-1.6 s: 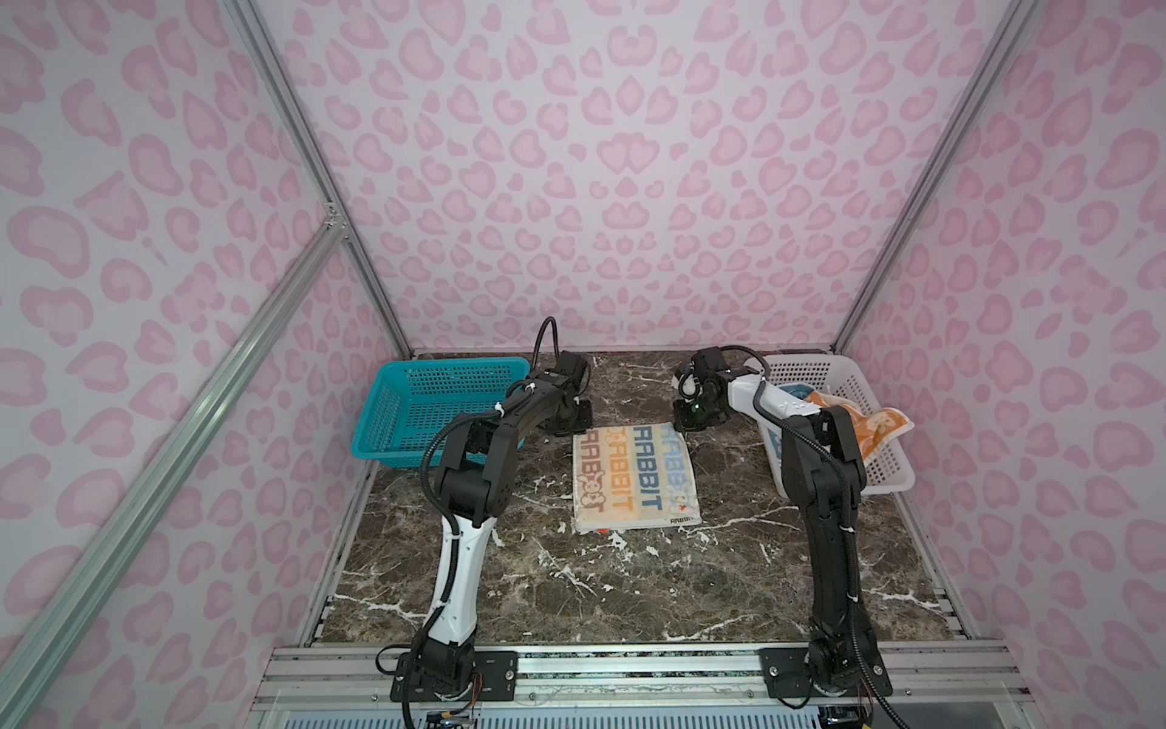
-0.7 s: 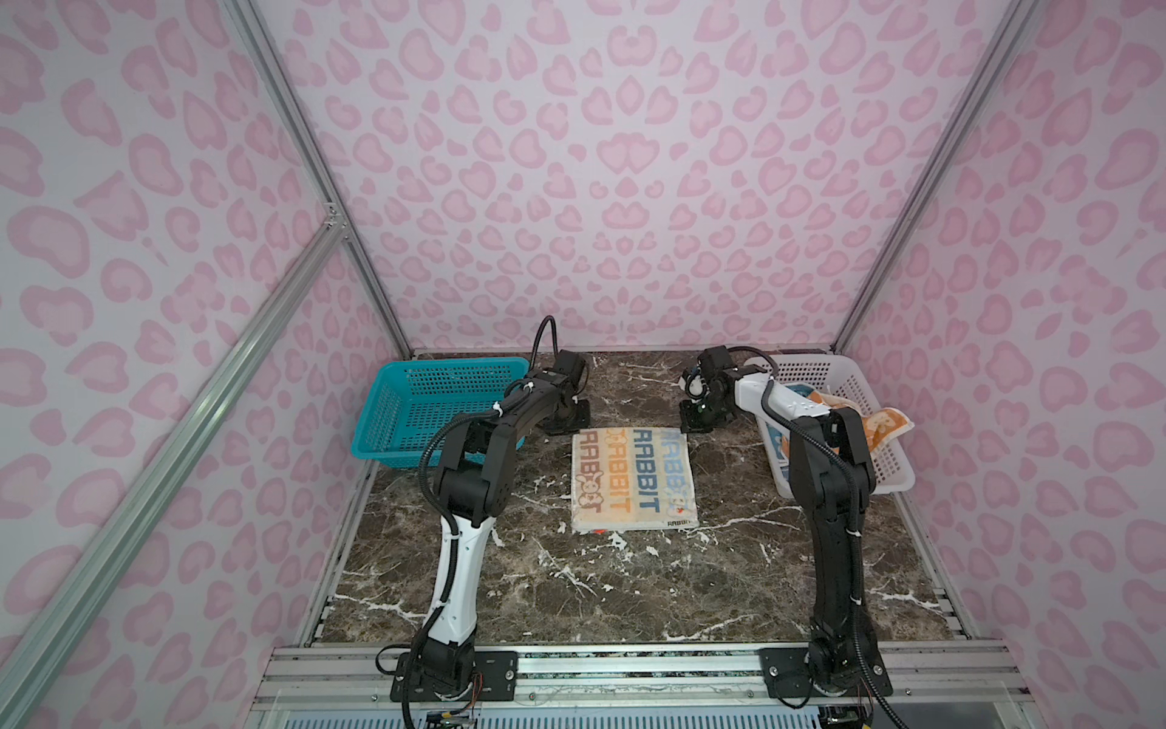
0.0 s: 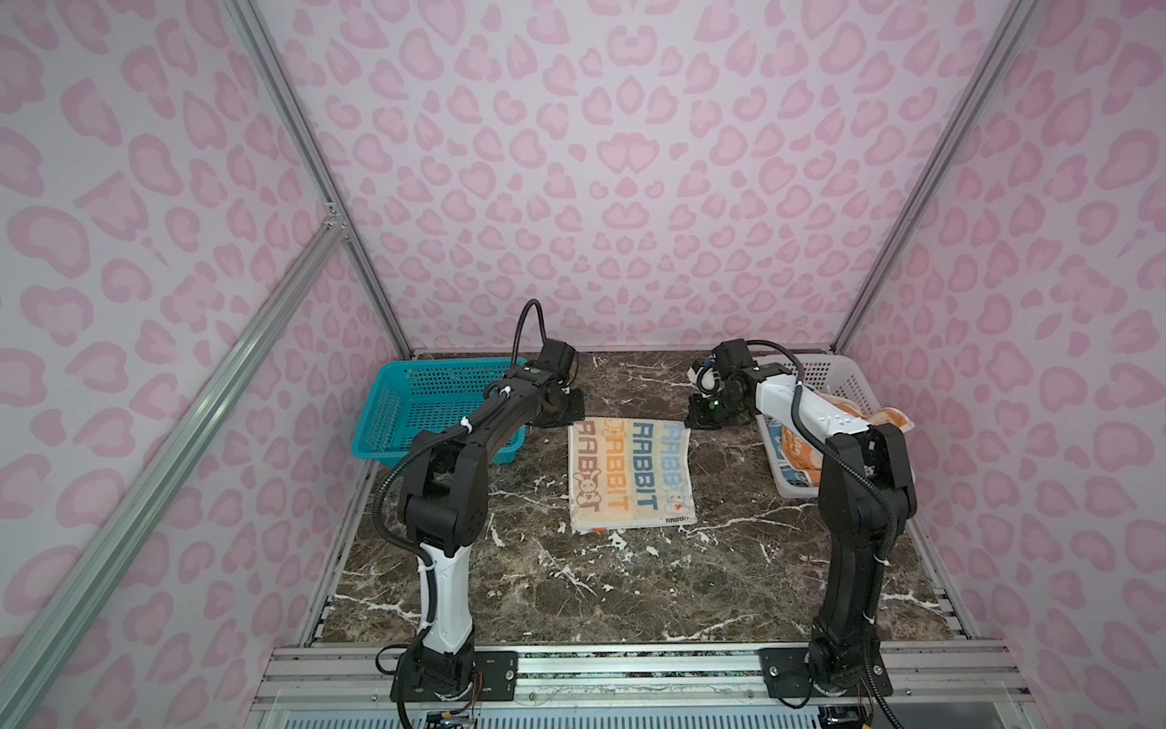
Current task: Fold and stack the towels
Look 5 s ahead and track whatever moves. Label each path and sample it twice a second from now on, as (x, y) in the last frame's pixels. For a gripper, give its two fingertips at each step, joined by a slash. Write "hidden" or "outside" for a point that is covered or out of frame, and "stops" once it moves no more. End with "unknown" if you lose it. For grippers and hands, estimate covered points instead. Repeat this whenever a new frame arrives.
cream towel with RABBIT lettering: (630, 474) (632, 488) (634, 499) stops
robot's left gripper: (571, 414)/(571, 414) (570, 443)/(570, 443) (569, 486)/(569, 486) (571, 494)/(571, 494) (573, 481)/(573, 481) (573, 493)/(573, 493) (569, 492)/(589, 489) (590, 498)/(611, 492) (588, 523)/(609, 517) (566, 480)/(607, 479) (565, 493)/(607, 494)
robot's right gripper: (687, 424)/(688, 424) (693, 455)/(694, 455) (696, 503)/(698, 503) (693, 504)/(694, 505) (699, 483)/(700, 483) (700, 497)/(701, 497) (685, 495)/(708, 496) (657, 498)/(690, 501) (658, 508)/(689, 514) (663, 481)/(697, 485) (672, 494)/(707, 500)

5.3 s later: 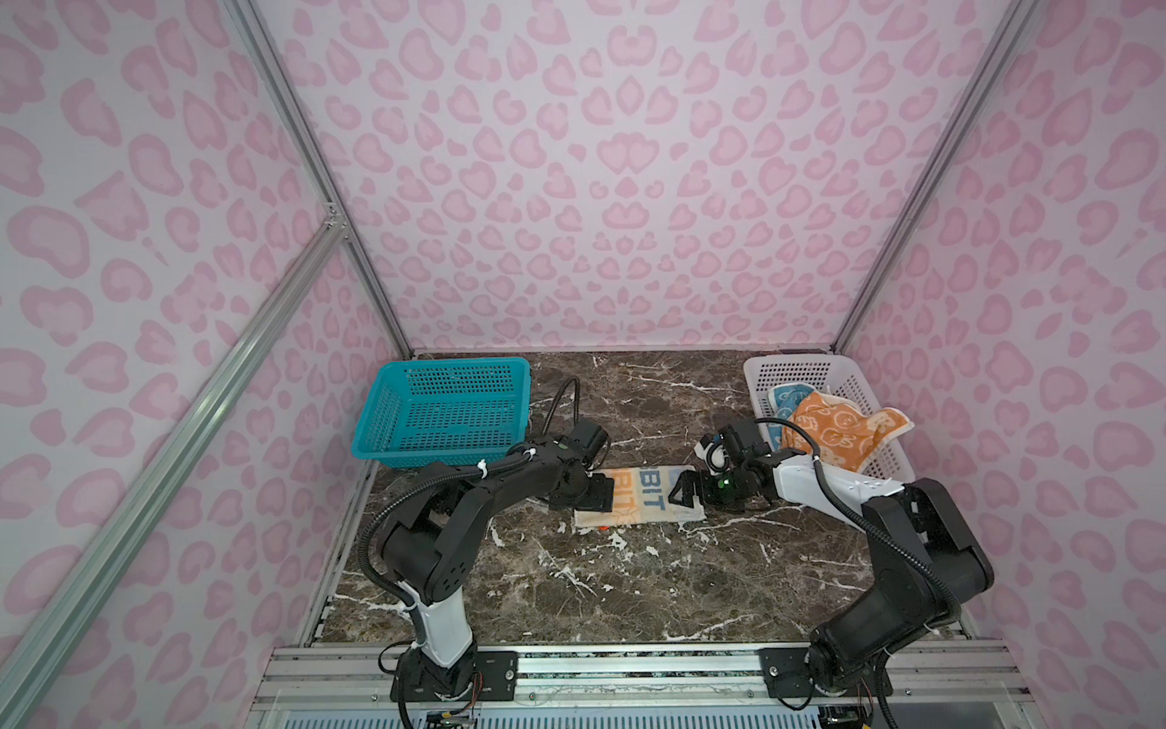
cream towel with RABBIT lettering: (638, 496) (638, 496) (625, 490) (613, 484) (569, 449) (529, 418) (508, 409) (495, 414) (470, 426) (466, 426) (457, 425)
robot's left gripper: (574, 500)/(609, 501) (578, 501)/(599, 502) (595, 496)/(595, 496) (575, 476)/(576, 476) (537, 416)/(538, 416) (498, 393)/(499, 393) (461, 395)/(463, 395) (451, 414)/(452, 414) (438, 418)/(439, 419) (431, 424)/(432, 425) (419, 420)/(420, 420)
robot's right gripper: (670, 499)/(705, 505) (661, 497)/(695, 502) (653, 498)/(687, 501) (646, 495)/(681, 495) (615, 463)/(650, 459) (580, 439)/(615, 436) (561, 430)/(596, 426) (563, 441)/(598, 438) (555, 429)/(589, 426) stops

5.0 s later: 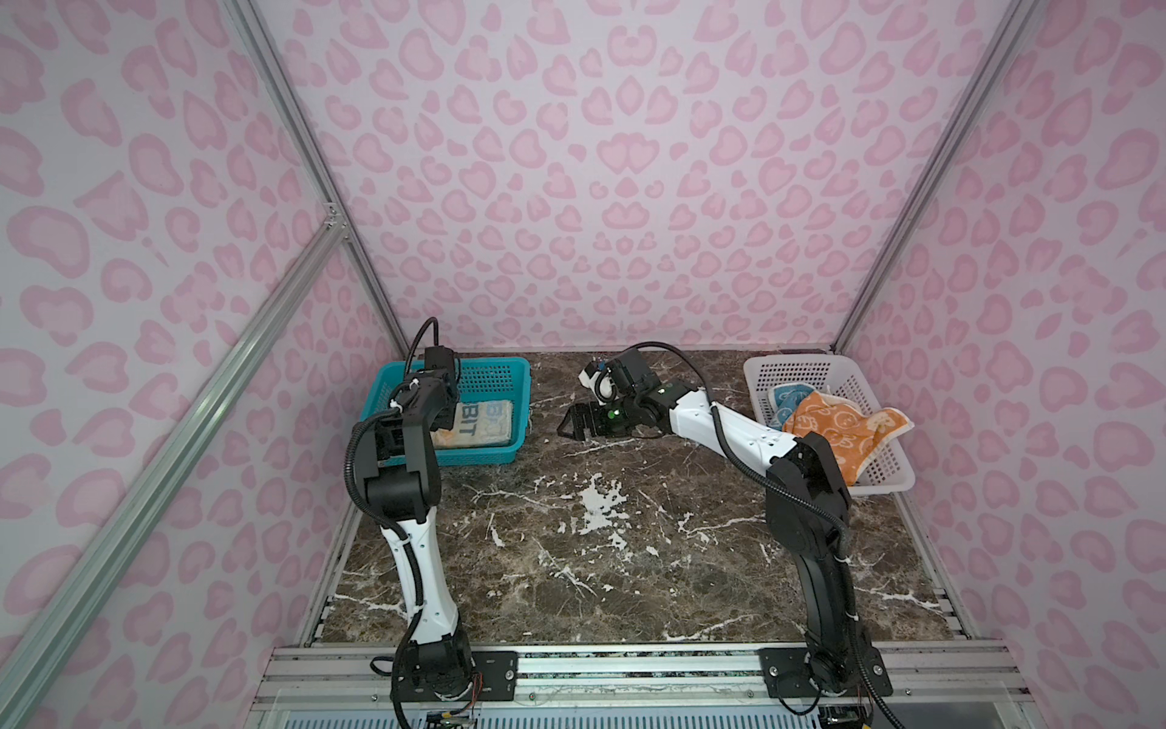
orange bunny-print towel: (845, 432) (845, 432) (841, 434) (825, 444) (824, 442) (823, 440) (791, 425) (673, 406) (651, 471) stops
robot's left gripper: (419, 420)/(420, 420) (386, 402)/(428, 406) (449, 345)/(497, 354) (641, 344)/(676, 371) (700, 363)/(736, 392) (697, 372)/(736, 399) (667, 357)/(714, 378) (576, 399)/(630, 410) (538, 448)/(589, 453) (523, 477)/(571, 474) (532, 481)/(579, 479)
robot's right gripper: (558, 432)/(590, 430) (567, 429)/(600, 427) (677, 388)/(718, 393) (806, 420)/(844, 449) (800, 445)/(823, 463) (809, 443)/(811, 444) (792, 368)/(794, 369) (688, 345)/(690, 345) (681, 439)/(716, 445) (619, 492)/(658, 494) (662, 492)/(703, 495)

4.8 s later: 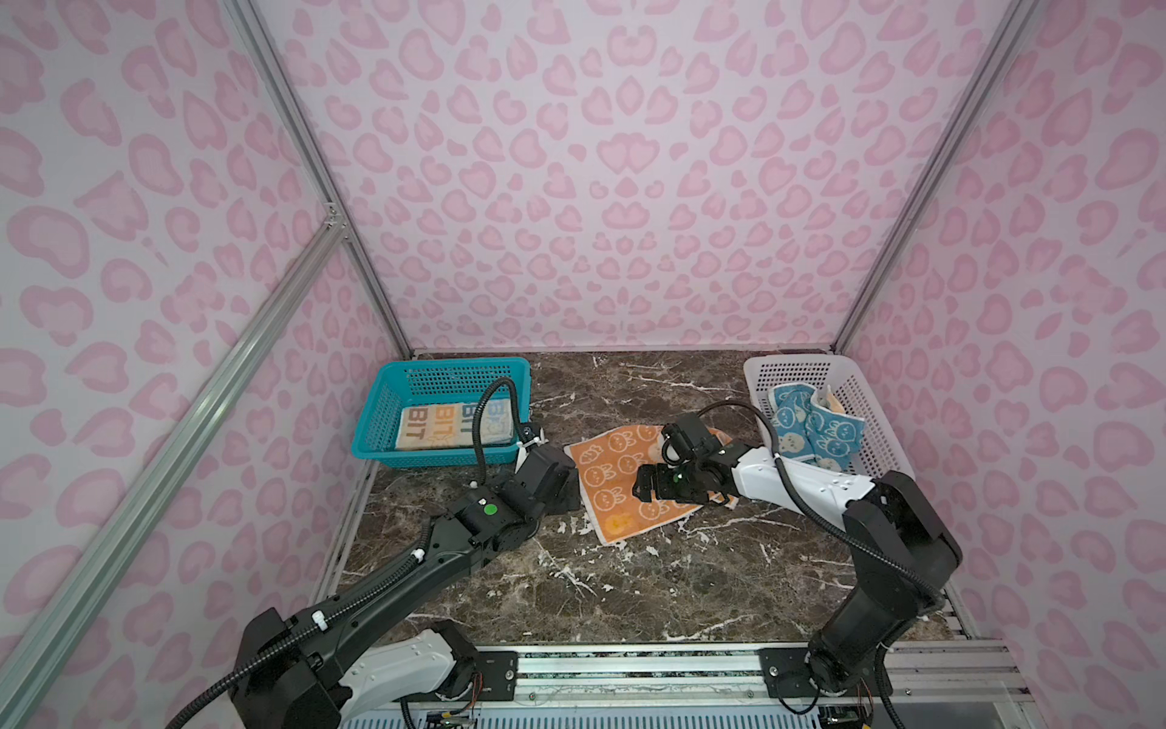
orange bunny-print towel: (643, 477) (648, 476) (643, 472) (632, 466) (625, 460) (622, 456) (634, 460) (647, 464) (656, 467) stops
robot's left gripper: (523, 478)/(570, 475) (544, 484)/(589, 483) (547, 489)/(592, 488) (549, 487)/(594, 485) (528, 483)/(570, 474) (526, 495)/(568, 485) (528, 497)/(570, 488) (536, 503)/(578, 495) (561, 504)/(603, 501) stops
robot's right gripper: (634, 491)/(674, 493) (696, 488)/(737, 497) (679, 452)/(716, 460) (654, 406)/(693, 409) (629, 505)/(662, 494) (616, 529)/(641, 520) (630, 533)/(642, 529) (678, 518)/(689, 516) (711, 530)/(730, 527) (717, 540)/(734, 538) (717, 528)/(736, 527)

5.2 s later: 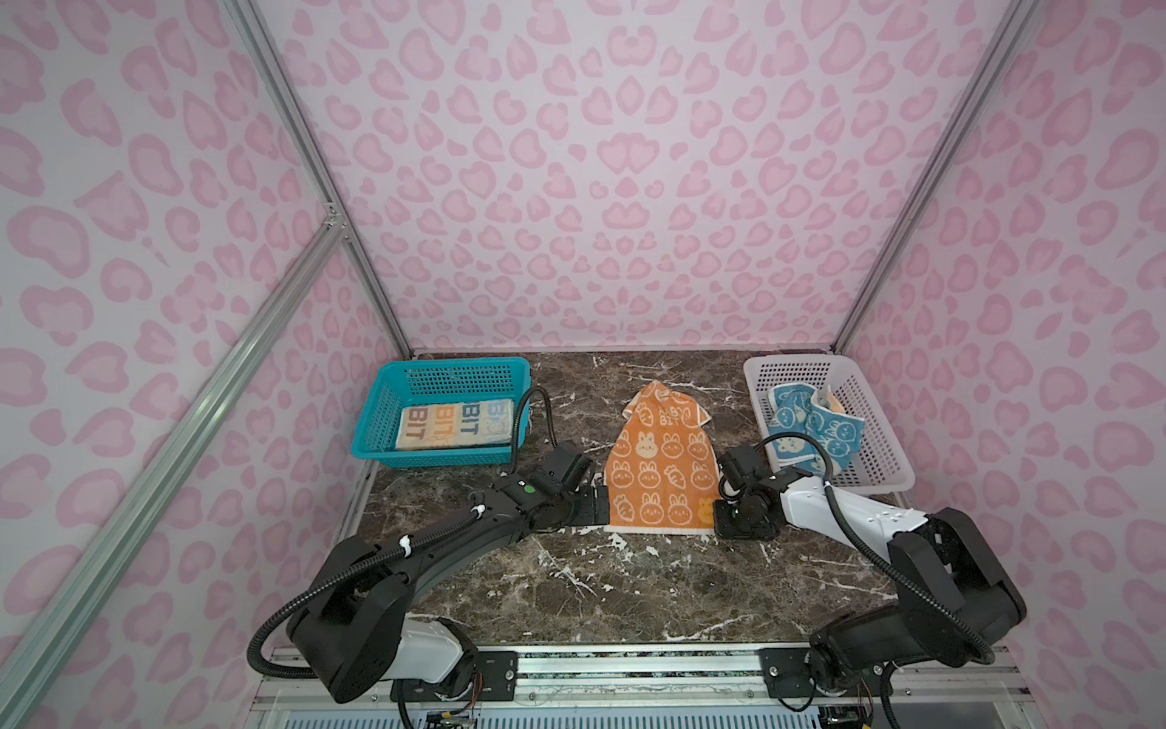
orange bunny-print towel: (659, 465) (658, 461) (658, 461) (660, 462) (661, 463) (662, 463) (663, 463) (663, 462) (659, 425) (653, 407) (645, 415)
robot's left gripper: (566, 507)/(608, 504) (568, 509)/(610, 507) (580, 513)/(612, 513) (598, 512)/(611, 513) (605, 511)/(611, 512) (595, 525)/(605, 526) (600, 522)/(609, 524) (606, 521)/(607, 521) (608, 435)/(609, 435) (583, 315)/(584, 315) (567, 317)/(568, 316)
robot's right gripper: (716, 531)/(734, 531) (713, 527)/(718, 527) (712, 525)/(714, 525) (713, 529)/(714, 529) (713, 530)/(714, 530) (713, 530)/(714, 530) (714, 531)/(716, 531) (713, 528)/(714, 528) (704, 448)/(706, 448) (716, 326)/(717, 326) (753, 314)/(754, 314)

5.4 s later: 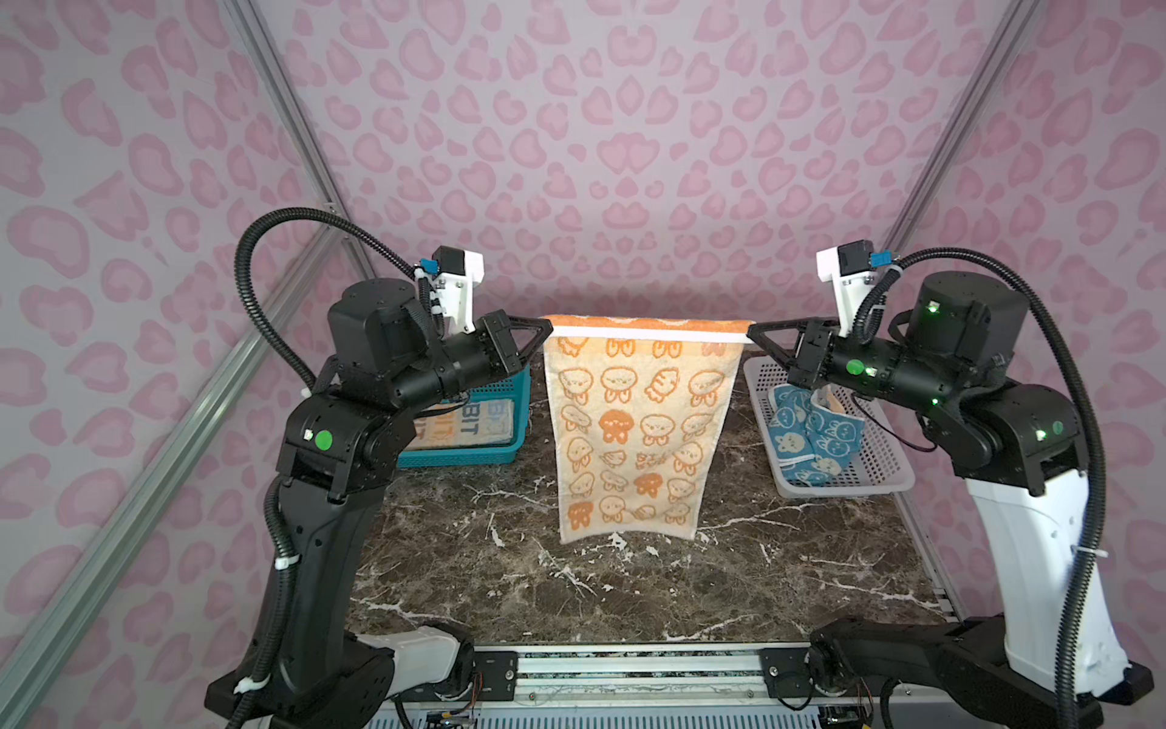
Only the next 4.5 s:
orange bunny-print towel: (639, 421) (629, 453) (627, 477) (626, 488) (625, 494) stops
robot's left gripper: (549, 331)/(550, 331) (564, 361)/(565, 360) (567, 414)/(567, 414) (562, 491)/(563, 491) (562, 512)/(562, 511) (568, 521)/(568, 521) (570, 536)/(570, 536) (569, 527)/(569, 527) (567, 539)/(567, 539) (571, 546)/(571, 546)
robot's right gripper: (750, 329)/(751, 329) (695, 358)/(696, 358) (688, 417)/(690, 418) (689, 498)/(690, 498) (686, 510)/(687, 511) (693, 518)/(695, 518) (692, 532)/(694, 532) (692, 528)/(693, 528) (693, 539)/(694, 539) (688, 542)/(690, 543)

